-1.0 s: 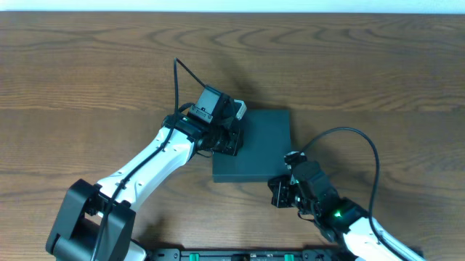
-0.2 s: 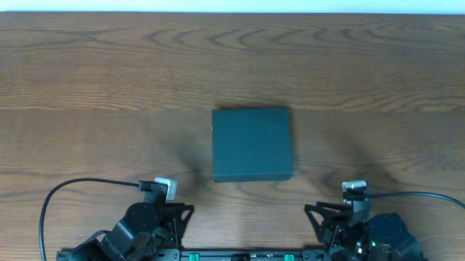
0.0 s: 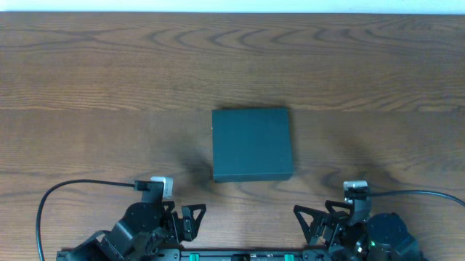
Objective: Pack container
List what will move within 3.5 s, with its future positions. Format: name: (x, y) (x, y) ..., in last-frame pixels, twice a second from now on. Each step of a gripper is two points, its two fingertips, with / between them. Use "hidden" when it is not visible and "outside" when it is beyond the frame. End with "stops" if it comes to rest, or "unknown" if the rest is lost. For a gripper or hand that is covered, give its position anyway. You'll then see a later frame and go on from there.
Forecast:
left gripper: (206, 204)/(174, 202) (202, 200)/(163, 199) (164, 159)/(110, 165) (169, 161)/(115, 167) stops
right gripper: (294, 206)/(326, 201) (295, 207)/(326, 202) (295, 208)/(327, 204) (297, 205)/(329, 202) (303, 194)/(339, 193) (301, 188)/(343, 187) (299, 182)/(347, 182) (298, 178)/(350, 178)

